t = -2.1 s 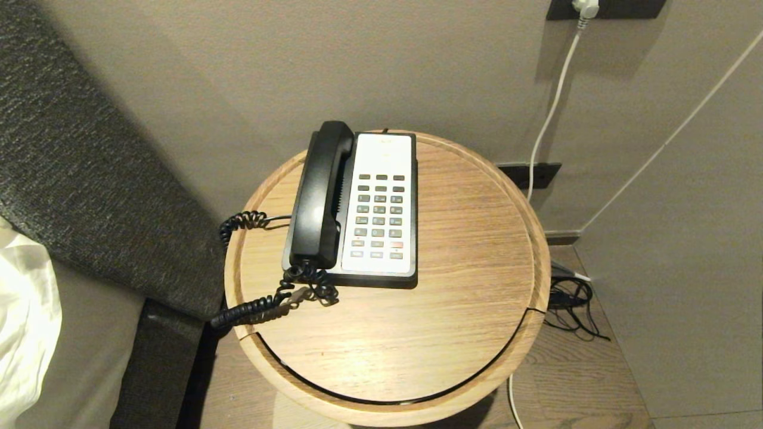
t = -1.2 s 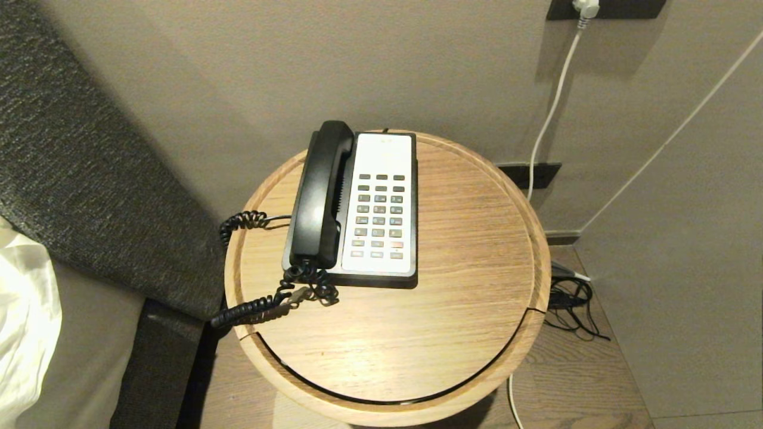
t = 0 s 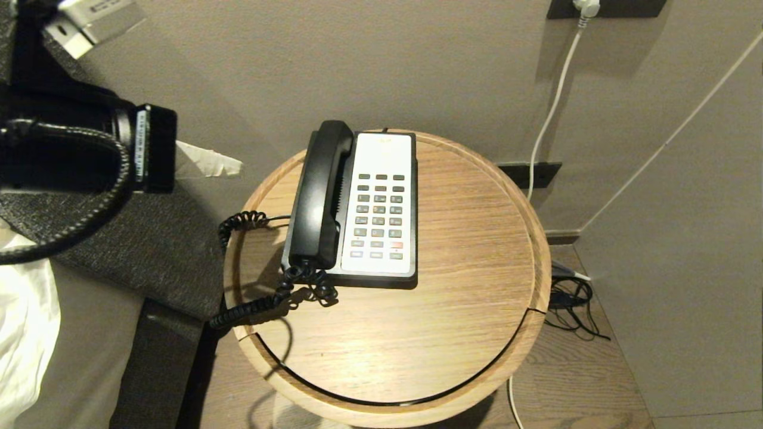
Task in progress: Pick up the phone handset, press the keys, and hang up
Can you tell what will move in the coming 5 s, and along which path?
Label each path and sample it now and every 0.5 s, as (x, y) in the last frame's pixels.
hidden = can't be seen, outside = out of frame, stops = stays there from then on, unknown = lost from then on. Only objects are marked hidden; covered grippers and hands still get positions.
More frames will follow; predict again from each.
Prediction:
black phone handset: (321, 193) (321, 193) (321, 193) (321, 193) (321, 193) (321, 193) (317, 192) (268, 186) (169, 178) (70, 169) (32, 180)
robot's left gripper: (220, 168) (264, 164) (290, 174) (305, 177) (306, 185) (311, 188) (312, 190) (308, 188) (240, 170) outside outside

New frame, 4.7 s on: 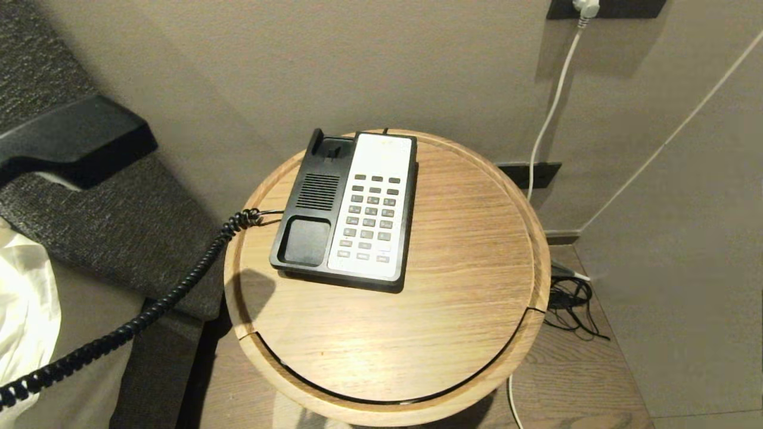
black phone handset: (24, 164) (39, 194) (58, 225) (85, 258) (105, 282) (108, 287) (110, 290) (111, 290) (112, 291) (114, 292) (153, 255)
robot's left gripper: outside outside outside (40, 314) (55, 321) (58, 326) (63, 324) (66, 328) (67, 329) (68, 330) (86, 304)
robot's right gripper: outside outside (580, 179) (474, 211) (428, 233) (391, 237) (385, 253) (388, 248) (396, 254) (393, 223) (457, 174)

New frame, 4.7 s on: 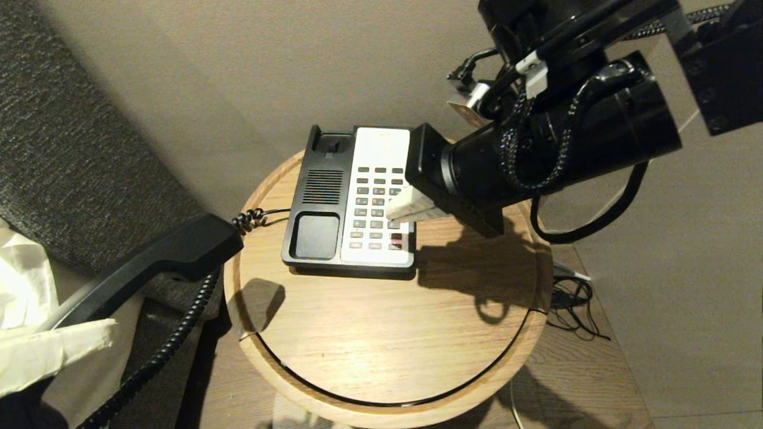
black phone handset: (114, 293) (186, 222) (250, 162) (269, 167) (288, 172) (301, 178) (305, 178) (313, 179) (318, 185) stops
robot's left gripper: (69, 331) (134, 227) (264, 141) (286, 145) (298, 142) (304, 164) (309, 157) (315, 172) (315, 179) (322, 188) (322, 186)
robot's right gripper: (401, 208) (559, 134) outside outside outside outside outside outside outside outside outside

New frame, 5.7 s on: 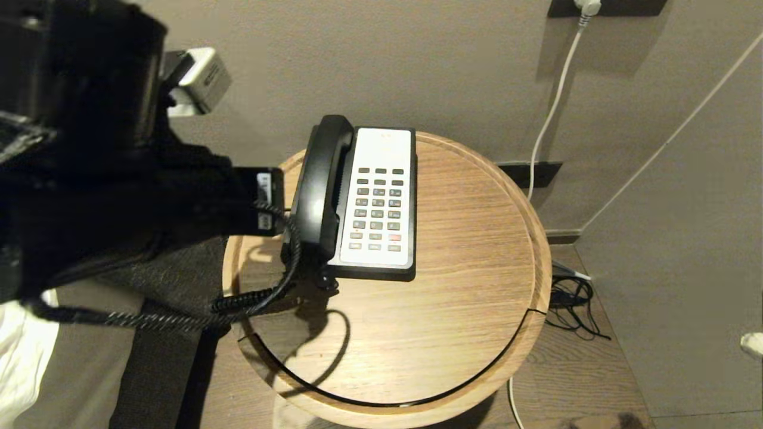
robot's left gripper: (265, 198) (163, 294) (114, 343) (120, 349) (133, 350) (136, 357) (136, 357) (137, 360) (137, 363) (135, 360) (114, 338)
robot's right gripper: outside outside (573, 257) (447, 203) (419, 214) (405, 231) (401, 235) (399, 240) (402, 243) (411, 229) (532, 173)

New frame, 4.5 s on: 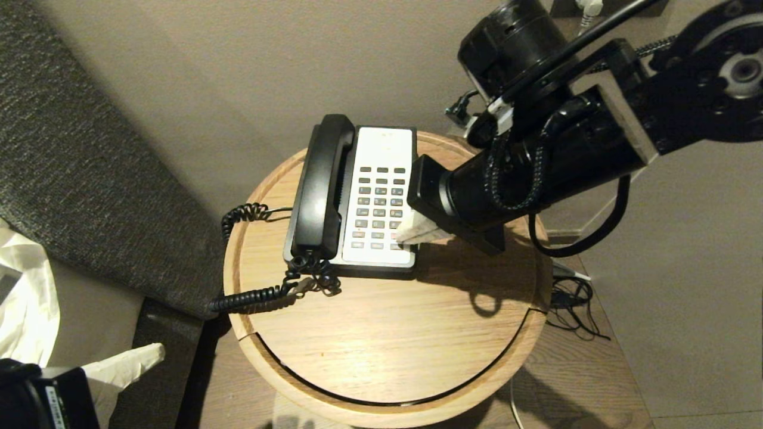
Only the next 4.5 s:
robot's left gripper: (136, 361) (118, 342) (36, 369) outside outside outside outside stops
robot's right gripper: (409, 231) (518, 174) outside outside outside outside outside outside stops

